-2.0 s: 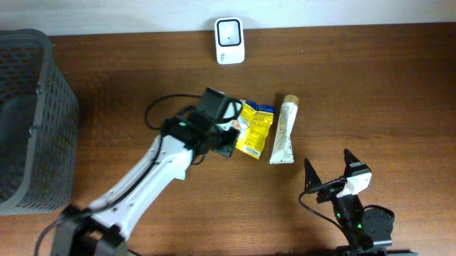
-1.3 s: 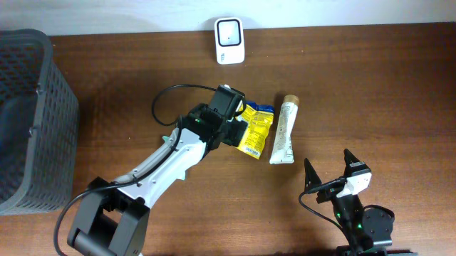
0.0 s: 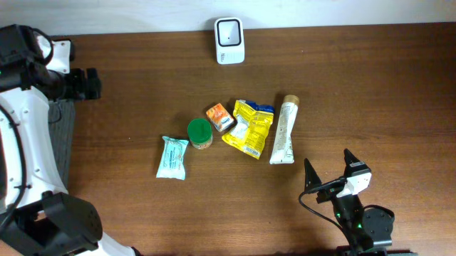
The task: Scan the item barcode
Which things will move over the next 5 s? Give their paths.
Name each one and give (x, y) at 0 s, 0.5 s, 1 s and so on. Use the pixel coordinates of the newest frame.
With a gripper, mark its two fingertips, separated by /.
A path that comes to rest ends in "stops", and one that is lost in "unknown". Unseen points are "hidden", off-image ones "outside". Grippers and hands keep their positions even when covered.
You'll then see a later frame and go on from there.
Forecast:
robot's right gripper: (305, 160)/(340, 153) (305, 160)/(340, 153) (305, 160)/(340, 153) (305, 160)/(340, 153) (305, 160)/(340, 153) (305, 160)/(340, 153) (297, 165)/(331, 153) (300, 137)/(335, 130) (288, 133)/(310, 135) (281, 138)/(298, 141) (284, 137)/(287, 138)

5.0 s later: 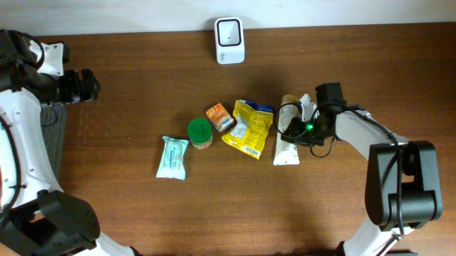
white tube with gold cap: (287, 131) (276, 117) (257, 108) (240, 94) (232, 61) (228, 21) (240, 31) (241, 31) (244, 18) (336, 72) (381, 107)
robot's right gripper: (284, 137)/(287, 138) (279, 135)/(279, 135) (246, 117)/(246, 117) (239, 116)/(239, 116) (245, 53)/(246, 53) (250, 31)/(250, 31) (250, 39)/(250, 39) (251, 39)/(251, 39) (256, 39)/(256, 39) (335, 86)/(335, 86) (376, 117)/(376, 118)

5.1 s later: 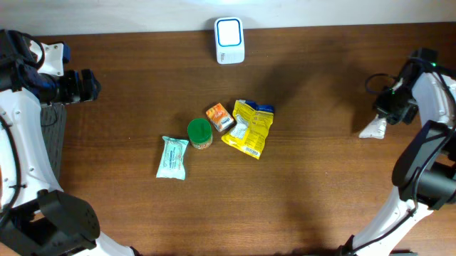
white tube with gold cap: (390, 114) (399, 124) (402, 130) stops
yellow snack bag: (249, 129) (249, 129) (249, 129) (247, 129) (243, 129) (246, 135) (250, 139) stops
robot's right gripper: (384, 119)/(384, 119) (384, 122)/(399, 131) (311, 95)/(328, 100) (258, 130)/(272, 130) (250, 127)/(263, 128) (257, 128)/(257, 128) (273, 119)/(273, 119) (275, 124)/(279, 125) (276, 124)/(280, 125) (277, 123)/(283, 125) (276, 127)/(286, 129)

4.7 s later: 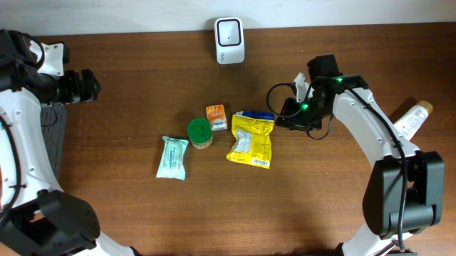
green-lidded jar: (200, 134) (200, 134) (200, 134) (201, 135) (203, 142) (204, 150) (205, 156) stops
robot's left gripper: (62, 92)/(99, 86) (74, 88)/(108, 80) (196, 89)/(196, 89) (240, 128)/(240, 128) (245, 130)/(245, 130) (241, 121)/(241, 121) (244, 142)/(244, 142) (246, 144)/(246, 144) (246, 145)/(246, 145) stops
robot's right gripper: (277, 123)/(284, 125) (276, 126)/(286, 128) (292, 122)/(298, 124) (295, 125)/(300, 127) (294, 131)/(299, 133) (294, 130)/(299, 132) (294, 130)/(299, 132) (285, 135)/(294, 138) (261, 143)/(266, 147) (257, 132)/(260, 134) (261, 143)/(261, 143)

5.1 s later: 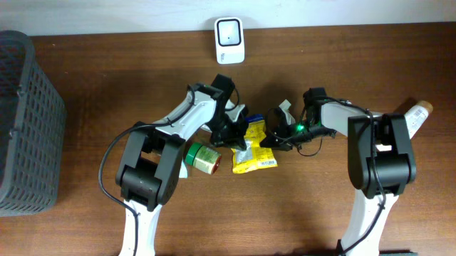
yellow snack bag: (252, 144) (253, 133) (257, 125) (264, 121) (266, 124) (269, 129) (264, 134) (264, 138) (264, 138) (264, 139) (264, 107)
robot's left gripper: (245, 148)/(245, 148) (229, 107)/(229, 107) (216, 105)/(216, 105) (225, 120)/(225, 120) (230, 125)/(239, 123) (240, 115)/(240, 115) (253, 125)/(253, 125) (255, 130)/(255, 130) (255, 130)/(255, 130) (254, 129)/(254, 129) (187, 96)/(195, 94)
robot's right gripper: (262, 144)/(262, 144) (265, 128)/(265, 128) (275, 121)/(275, 121) (273, 117)/(273, 117) (272, 115)/(273, 115) (278, 125)/(278, 125) (276, 130)/(277, 130) (271, 138)/(273, 139) (261, 135)/(264, 137) (263, 137)/(263, 137) (263, 107)/(263, 107)

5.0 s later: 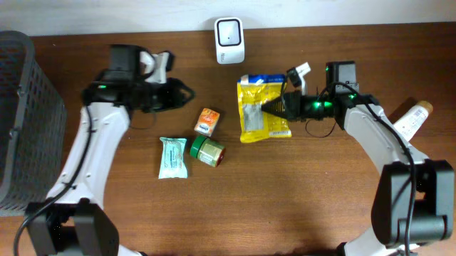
yellow snack bag: (264, 107) (239, 100) (220, 88) (236, 48) (216, 9) (194, 11) (200, 21) (199, 26) (205, 23) (224, 27) (247, 34)
robot's left gripper: (187, 96)/(195, 94) (145, 103)/(175, 95) (145, 103)/(175, 94) (136, 103)/(168, 95) stops
robot's right gripper: (263, 107)/(263, 107) (256, 92)/(256, 92) (224, 83)/(224, 83) (238, 42)/(238, 42) (219, 19)/(219, 19) (206, 11)/(207, 11) (214, 22)/(214, 22) (207, 30)/(207, 30) (214, 25)/(214, 25) (210, 5)/(210, 5) (251, 38)/(251, 37)

